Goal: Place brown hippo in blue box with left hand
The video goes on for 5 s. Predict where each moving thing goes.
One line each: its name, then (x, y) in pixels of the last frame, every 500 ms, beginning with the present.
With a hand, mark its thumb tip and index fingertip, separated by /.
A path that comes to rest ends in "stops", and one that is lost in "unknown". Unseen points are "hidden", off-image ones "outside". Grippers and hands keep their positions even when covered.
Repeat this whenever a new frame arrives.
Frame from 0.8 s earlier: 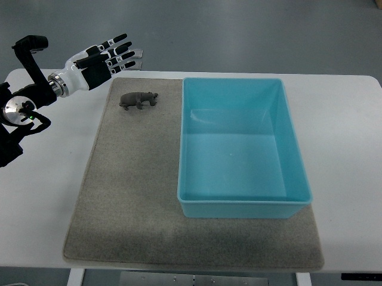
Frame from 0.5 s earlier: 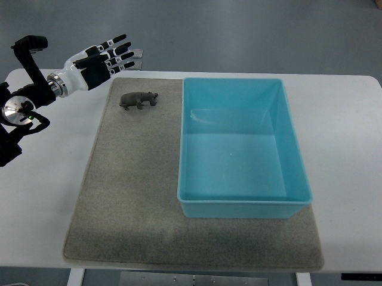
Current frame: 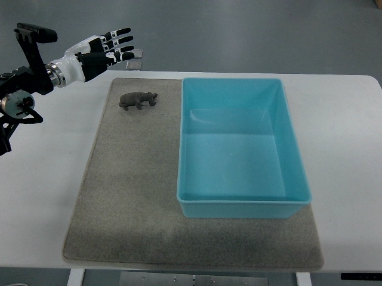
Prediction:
brown toy hippo: (138, 100) (138, 100) (138, 100) (138, 100) (139, 99) (139, 99) (140, 99) (147, 91) (159, 79) (182, 74) (200, 97)
left robot hand: (134, 55)/(130, 30) (125, 88)/(124, 49) (128, 96)/(132, 61) (131, 104)/(139, 73) (133, 107)/(144, 85) (134, 105)/(144, 91) (135, 106)/(143, 93) (141, 99)/(151, 85) (151, 86)/(163, 71) (173, 81)/(189, 66) (191, 97)/(213, 75)

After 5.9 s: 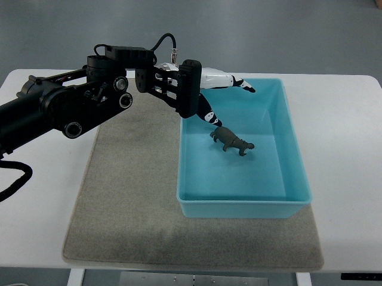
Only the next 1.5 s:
left robot hand: (221, 125)/(255, 92) (202, 75)/(216, 28) (163, 34)/(162, 1) (133, 32)/(129, 17)

